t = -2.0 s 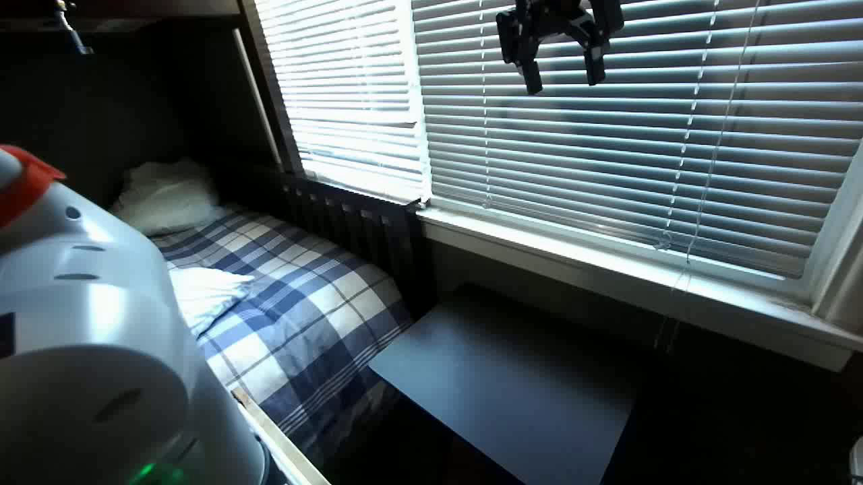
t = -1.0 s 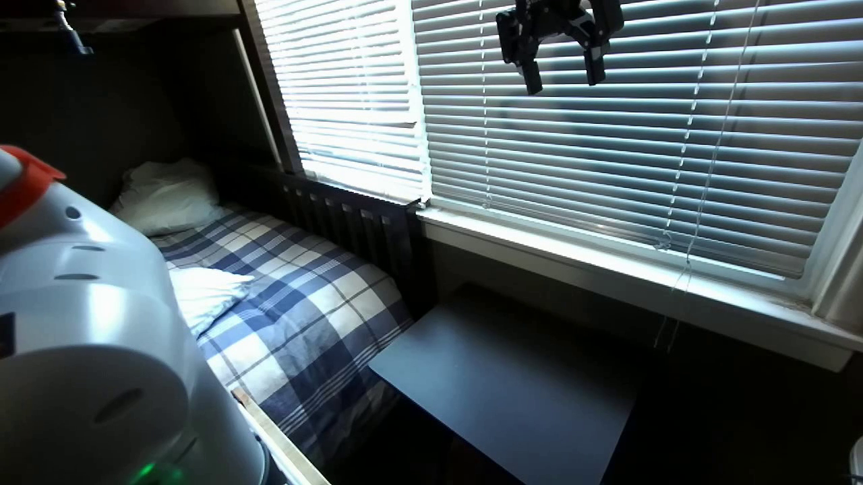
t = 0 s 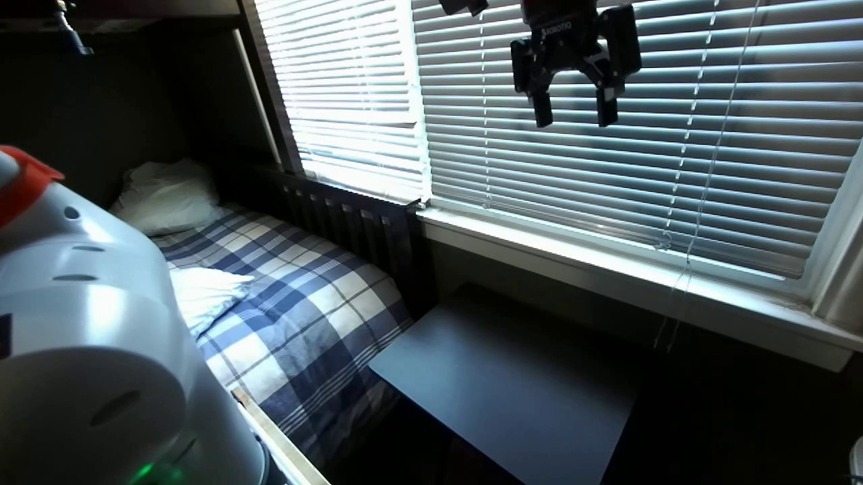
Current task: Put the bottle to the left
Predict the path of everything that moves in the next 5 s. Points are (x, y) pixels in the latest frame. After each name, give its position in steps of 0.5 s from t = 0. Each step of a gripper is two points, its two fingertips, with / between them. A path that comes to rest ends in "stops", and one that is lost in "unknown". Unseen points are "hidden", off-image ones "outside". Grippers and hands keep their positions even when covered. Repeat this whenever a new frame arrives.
gripper: (609, 122)/(549, 125) (646, 200)/(588, 184) (722, 284)/(662, 248) (809, 384)/(737, 325) outside/(804, 430) outside/(839, 460) outside/(852, 467) outside outside outside outside

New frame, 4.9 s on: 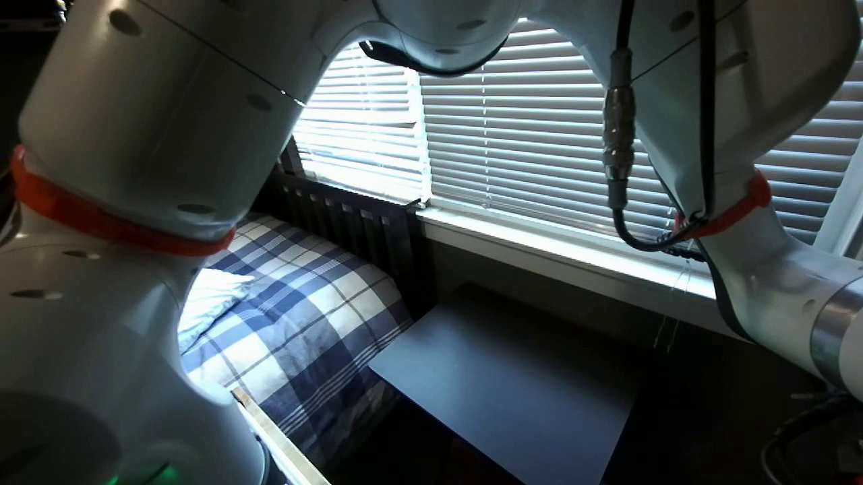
small clear bottle with white cap: hidden hidden hidden hidden hidden hidden hidden hidden (748, 354) (655, 290) (608, 237)
gripper: outside outside outside outside outside outside outside outside (810, 374)/(767, 338) (669, 304)/(631, 283) (624, 220)/(588, 212)

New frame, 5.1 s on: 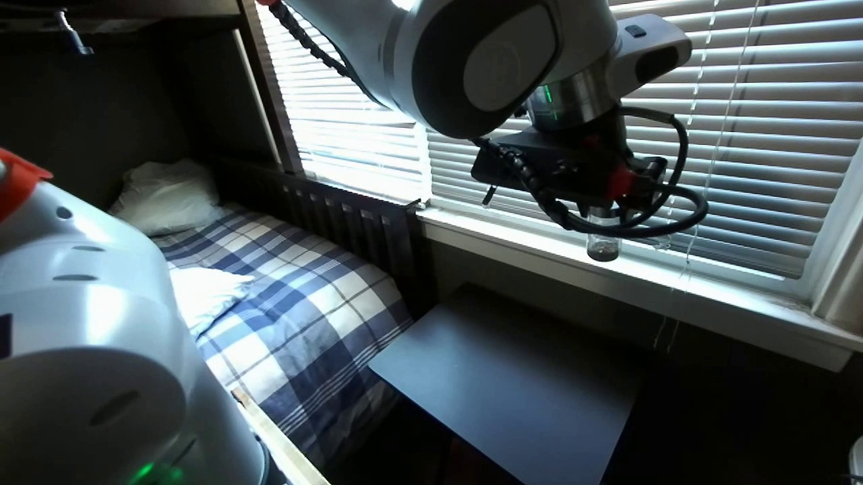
small clear bottle with white cap: (604, 230) (559, 213) (461, 212) (447, 246) (446, 251) (446, 253) (446, 258) (446, 273) (446, 288) (452, 302) (457, 304)
gripper: (625, 220)/(589, 213) (580, 205)/(548, 201) (477, 203)/(452, 205) (455, 236)/(433, 242) (455, 248)/(434, 254) (456, 247)/(435, 254) (454, 246)/(433, 253) (446, 252)/(425, 258) (445, 275)/(425, 279) (461, 294)/(442, 297) (466, 294)/(447, 298)

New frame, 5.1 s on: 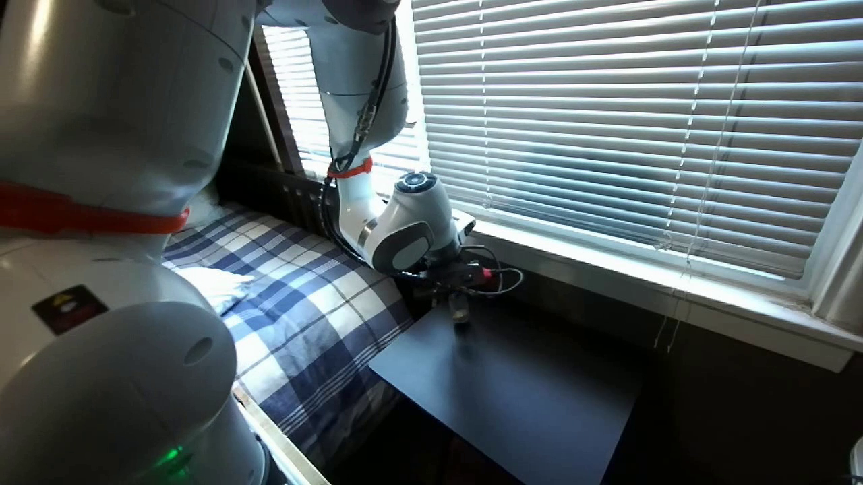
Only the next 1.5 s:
gripper: (466, 294)/(447, 298) (470, 293)/(441, 300) (469, 303)/(431, 309) (462, 331)/(419, 324)

